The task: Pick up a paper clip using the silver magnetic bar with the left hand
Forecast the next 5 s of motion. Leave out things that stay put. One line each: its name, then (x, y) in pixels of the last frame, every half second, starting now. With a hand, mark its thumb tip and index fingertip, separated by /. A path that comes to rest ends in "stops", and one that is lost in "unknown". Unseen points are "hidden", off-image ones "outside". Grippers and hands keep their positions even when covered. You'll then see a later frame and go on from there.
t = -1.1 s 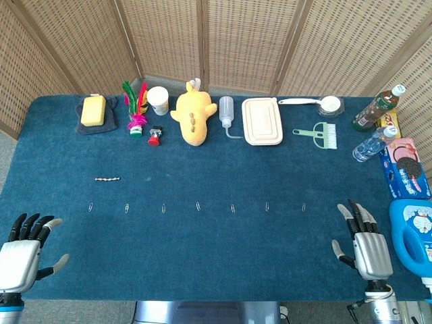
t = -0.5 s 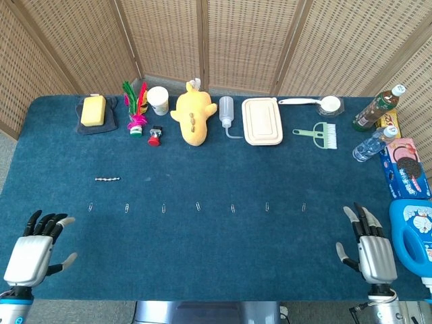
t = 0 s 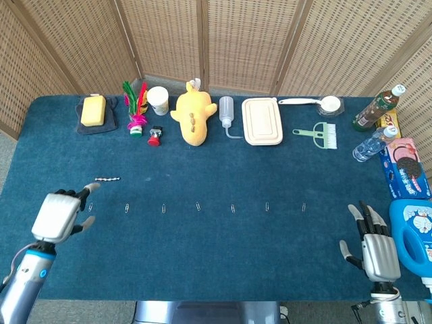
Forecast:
silver magnetic bar: (107, 179) (107, 179) (107, 179) (107, 179) (107, 179) (108, 179) (108, 178) (108, 178) (106, 179) (106, 178) (119, 182)
left robot hand: (93, 217)/(99, 184) (108, 195)/(110, 174) (109, 184)/(109, 171) (111, 179)/(111, 169) (116, 178)/(117, 171) (117, 178)/(118, 172) (117, 178)/(118, 172) (117, 178)/(118, 173) (115, 179)/(115, 174) (115, 176)/(115, 172) (128, 180)/(128, 175)
right robot hand: (342, 241)/(350, 205) (346, 241)/(356, 205) (348, 241)/(358, 205) (348, 242)/(359, 205) (349, 243)/(360, 206) (350, 244)/(362, 208) (352, 246)/(365, 209) (354, 246)/(367, 210) (356, 246)/(370, 211) (355, 246)/(369, 210) (352, 246)/(366, 210)

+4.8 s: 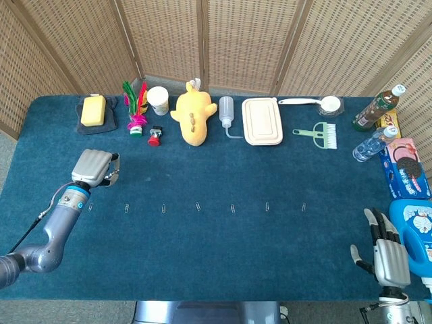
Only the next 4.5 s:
silver magnetic bar: (108, 176) (134, 192) (138, 200) (136, 204) (129, 199) (123, 185) (126, 173) (134, 171) stops
metal paper clip: (127, 208) (127, 208) hidden hidden hidden hidden hidden hidden (124, 178) (124, 178)
left robot hand: (117, 173)/(117, 169) (144, 190)/(145, 186) (148, 198)/(148, 194) (145, 202)/(146, 197) (138, 198)/(139, 193) (133, 184)/(133, 179) (135, 176)/(138, 158) (138, 186)/(144, 148) (109, 209)/(110, 170) (70, 231)/(64, 192)
right robot hand: (352, 246)/(366, 209) (352, 246)/(365, 211) (353, 247)/(366, 211) (353, 248)/(366, 211) (352, 248)/(365, 212) (349, 247)/(362, 212) (348, 247)/(361, 211) (346, 242)/(358, 206) (338, 233)/(347, 195) (337, 234)/(343, 196)

